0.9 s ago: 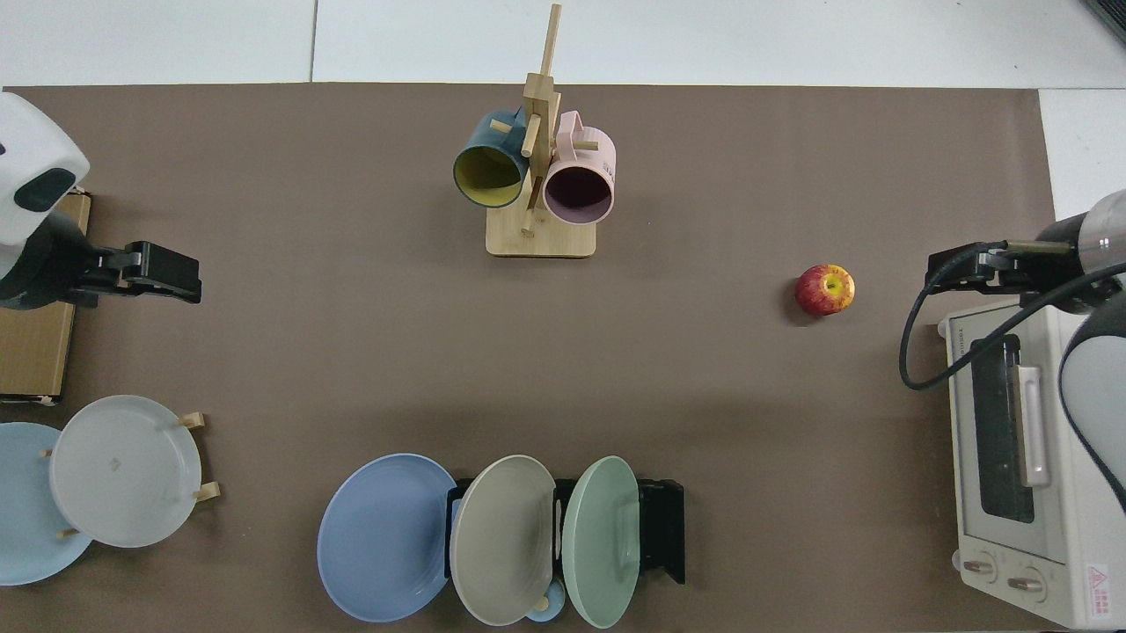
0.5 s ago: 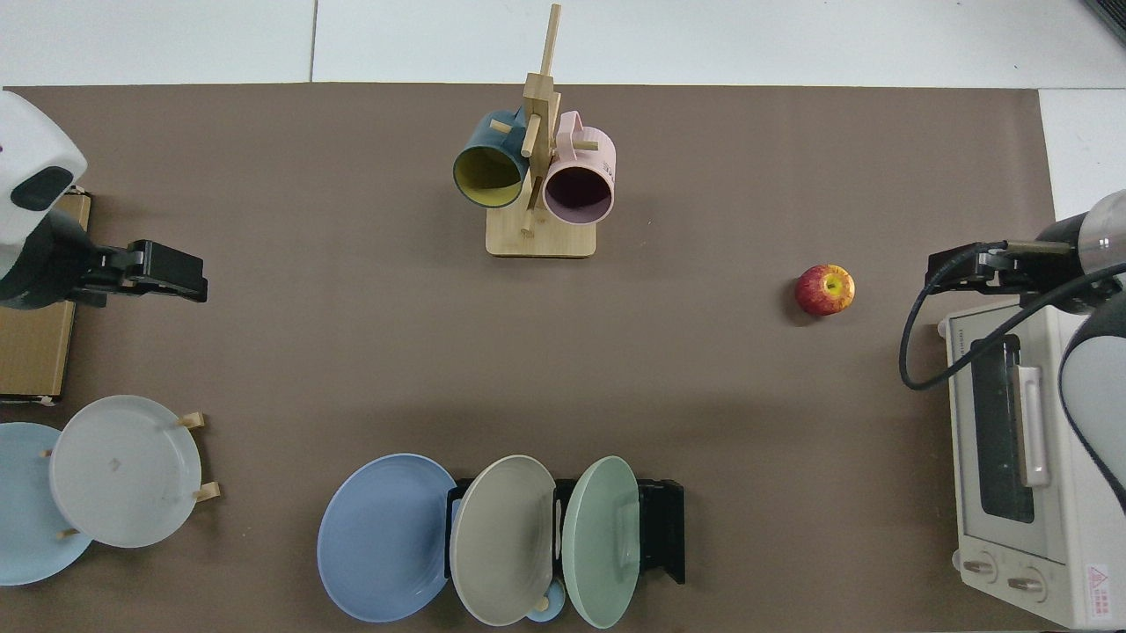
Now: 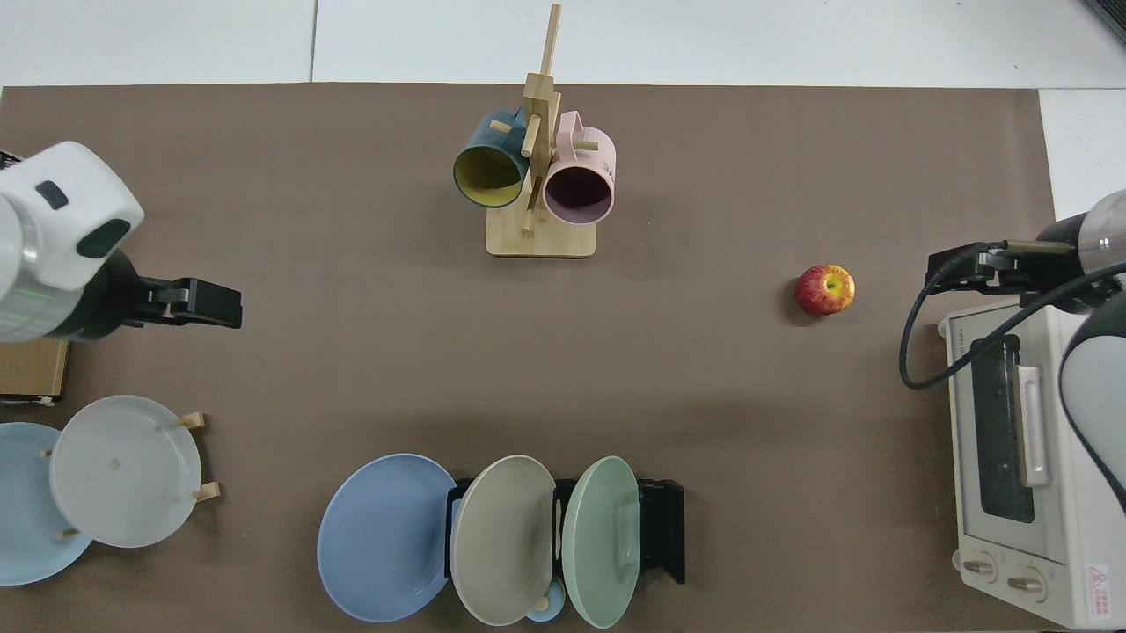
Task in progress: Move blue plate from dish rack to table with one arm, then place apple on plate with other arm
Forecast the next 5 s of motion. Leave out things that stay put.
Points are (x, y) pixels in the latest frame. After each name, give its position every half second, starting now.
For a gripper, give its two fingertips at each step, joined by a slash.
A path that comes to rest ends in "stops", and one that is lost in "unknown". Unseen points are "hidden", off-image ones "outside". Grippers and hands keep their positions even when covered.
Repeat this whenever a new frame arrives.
blue plate: (387, 538) (387, 538) (387, 538) (388, 537) (383, 525) (346, 461) (324, 331) (457, 307) (529, 329) (534, 335) (538, 344)
red apple: (823, 290) (823, 290) (823, 290) (823, 290) (823, 290) hidden hidden hidden (840, 285) (876, 294) (899, 305)
robot's left gripper: (236, 319)/(145, 320) (341, 454)/(254, 448) (359, 500)/(279, 491) (360, 514)/(300, 504) (331, 509)/(327, 508) (270, 455)/(264, 454) (234, 329)/(228, 330) (407, 311)/(403, 312) (469, 340)/(465, 341) (470, 345)/(466, 346) (475, 349)/(468, 351)
robot's right gripper: (1023, 298)/(933, 285) (1023, 298)/(933, 285) (1018, 290)/(929, 277) (920, 260)/(845, 254) (866, 262)/(801, 258) (848, 280)/(788, 279) (844, 288)/(788, 289) (840, 289)/(792, 289) (856, 280)/(804, 278) (911, 294)/(851, 292) (922, 304)/(858, 298)

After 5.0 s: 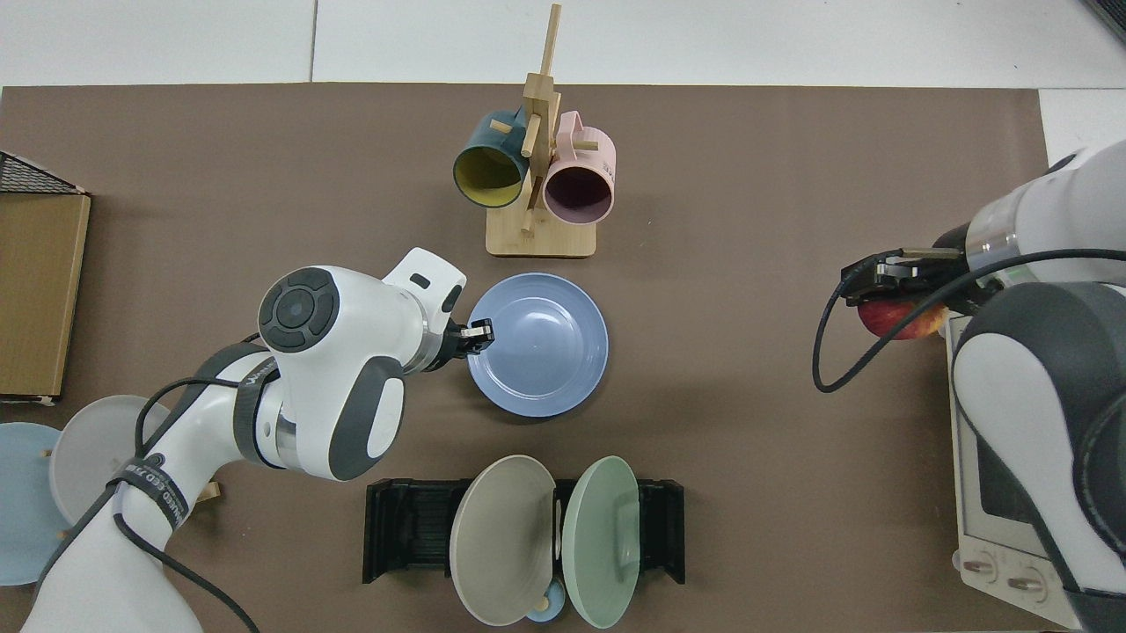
red apple: (901, 306) (832, 315) (738, 326) hidden hidden hidden hidden (535, 348) stops
robot's left gripper: (476, 348)/(467, 351) (490, 342)/(447, 354) (430, 329)/(366, 345) (289, 324)/(207, 337) (183, 331)/(89, 340) (191, 336)/(97, 343) stops
robot's right gripper: (918, 305)/(853, 298) (863, 314)/(798, 304) (784, 327)/(721, 315) (644, 341)/(585, 326) (566, 354)/(517, 341) (563, 350)/(516, 336) (566, 354)/(511, 338) (577, 317)/(514, 295) (670, 244)/(596, 226) (836, 211)/(757, 199) (960, 258)/(877, 251)

